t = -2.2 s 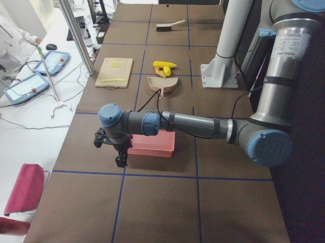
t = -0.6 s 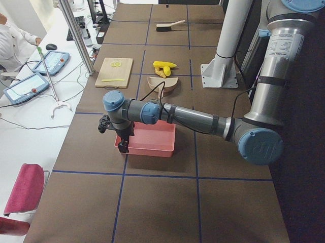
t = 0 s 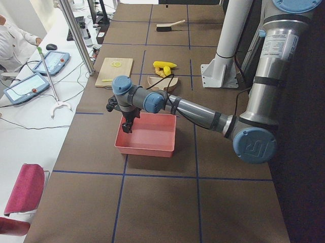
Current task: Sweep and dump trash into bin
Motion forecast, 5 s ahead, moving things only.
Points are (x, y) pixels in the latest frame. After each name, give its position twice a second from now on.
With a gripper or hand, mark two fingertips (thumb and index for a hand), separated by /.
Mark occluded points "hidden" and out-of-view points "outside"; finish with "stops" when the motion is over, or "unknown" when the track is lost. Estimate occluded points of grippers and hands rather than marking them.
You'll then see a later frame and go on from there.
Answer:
robot's left gripper: (131, 131)/(139, 118) (141, 98)/(151, 90) (149, 88)/(161, 85) (153, 89)/(166, 88) (157, 92)/(168, 91) (160, 94)/(165, 94) (160, 93)/(164, 92) stops
robot's right gripper: (167, 8)/(167, 5) (167, 12)/(166, 9) (167, 15)/(167, 12) (168, 16)/(167, 13) (167, 16)/(166, 13) (167, 16)/(166, 13) (168, 18)/(168, 15) (175, 20)/(175, 17) (178, 23)/(178, 19) (180, 25)/(180, 22) (181, 27)/(180, 24)

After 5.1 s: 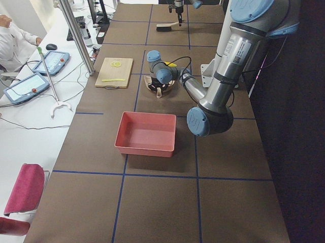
beige dustpan: (159, 84) (159, 84) (160, 84) (161, 84) (162, 83) (163, 79) (164, 76) (162, 73) (160, 70) (156, 68) (149, 66)
hand brush with black bristles: (167, 26) (165, 29) (166, 37) (168, 46) (169, 52) (170, 55) (171, 57) (171, 58) (169, 57) (167, 48) (163, 36)
yellow corn cob: (165, 64) (165, 64) (165, 64) (165, 64) (164, 64) (164, 64) (163, 64) (160, 63) (157, 62) (153, 60) (146, 57)
tan ginger root: hidden hidden hidden hidden hidden hidden (159, 70) (157, 70) (155, 69) (151, 67) (144, 65)
human hand on the left: (9, 20)/(12, 19) (9, 20)/(12, 20) outside outside outside outside (5, 20)/(8, 20) (11, 23)/(14, 24) (13, 24)/(16, 26) (18, 26)/(21, 28) (27, 30)/(30, 32)
robot's left gripper: (158, 94)/(162, 93) (158, 94)/(162, 93) (158, 93)/(162, 93) (160, 94)/(164, 94) (161, 92)/(165, 92) (163, 91)/(167, 90) (167, 87)/(171, 86) (167, 81)/(170, 80) (164, 80)/(168, 79) (163, 77)/(167, 76) (157, 75)/(161, 74)
robot's right gripper: (181, 27)/(180, 24) (179, 28)/(179, 27) (181, 36)/(180, 35) (183, 46)/(183, 45) (186, 52)/(186, 51) (187, 54)/(187, 53) (187, 57)/(187, 55) (186, 60)/(186, 58) (186, 59)/(186, 58) (183, 50)/(183, 49) (180, 38)/(180, 37)

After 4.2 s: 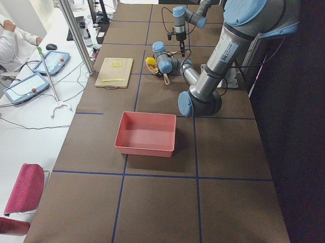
beige dustpan: (159, 69) (152, 67) (145, 65) (137, 77) (129, 94) (125, 110) (127, 122) (130, 129) (133, 137) (138, 118) (143, 95)
hand brush with black bristles: (169, 56) (165, 43) (161, 30) (161, 23) (161, 18) stops
yellow corn cob: (156, 61) (150, 59) (143, 56) (136, 68) (129, 85) (126, 103) (132, 117) (146, 124) (160, 131) stops
lumpy yellow toy vegetable: hidden hidden hidden hidden hidden hidden (139, 126) (147, 129) (155, 132) (157, 136) (158, 141)
tan ginger root: (155, 68) (148, 66) (141, 64) (134, 78) (126, 96) (121, 112) (123, 122) (133, 127) (143, 131) stops
human hand on the left: (13, 24)/(16, 26) (22, 28)/(25, 30) (31, 32)/(34, 34) (36, 34)/(39, 36) (39, 35)/(43, 37) stops
robot's left gripper: (164, 79)/(168, 78) (161, 76)/(165, 74) (153, 76)/(157, 75) (141, 85)/(146, 83) (130, 110)/(135, 110) (122, 134)/(129, 134) (115, 143)/(121, 145) (112, 140)/(117, 143) (112, 140)/(117, 142) (118, 132)/(123, 135) (134, 108)/(140, 109)
robot's right gripper: (185, 56)/(185, 55) (181, 45)/(182, 44) (178, 33)/(178, 32) (176, 24)/(176, 22) (177, 19)/(177, 17) stops

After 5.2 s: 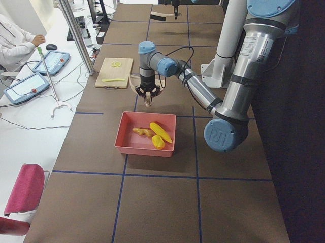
beige dustpan: (145, 86) (158, 82) (166, 80) (166, 81) stops
hand brush with black bristles: (161, 16) (161, 16) (160, 16) (160, 15) (160, 15) (160, 15) (160, 16) (163, 19) (165, 22) (168, 24) (169, 26)
robot's left gripper: (145, 101)/(150, 101) (163, 93)/(168, 92) (164, 91)/(168, 91) (163, 92)/(168, 91) (165, 92)/(170, 91) (165, 91)/(169, 91) (155, 87)/(167, 88) (144, 96)/(157, 94) (136, 108)/(149, 102) stops
robot's right gripper: (176, 20)/(176, 18) (176, 20)/(176, 18) (175, 20)/(175, 18) (175, 20)/(175, 19) (175, 20)/(175, 19) (175, 20)/(175, 19) (175, 21)/(175, 19) (176, 24)/(176, 23) (179, 25)/(179, 24) (182, 26)/(182, 25) (183, 27)/(183, 26)

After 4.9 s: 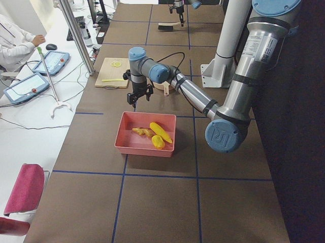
robot's left gripper: (135, 107)/(147, 101) (135, 107)/(147, 101) (135, 107)/(147, 101) (130, 113)/(143, 105) (128, 143)/(136, 128) (135, 168)/(142, 151) (140, 172)/(145, 155) (141, 173)/(146, 155) (140, 171)/(142, 154) (139, 173)/(141, 155) (142, 179)/(144, 160)
robot's right gripper: (183, 27)/(183, 26) (184, 27)/(184, 26) (184, 26)/(182, 23) (178, 19)/(177, 16) (175, 12)/(175, 9) (171, 3)/outside (169, 0)/outside (167, 0)/outside (166, 1)/outside (163, 1)/outside (161, 2)/outside

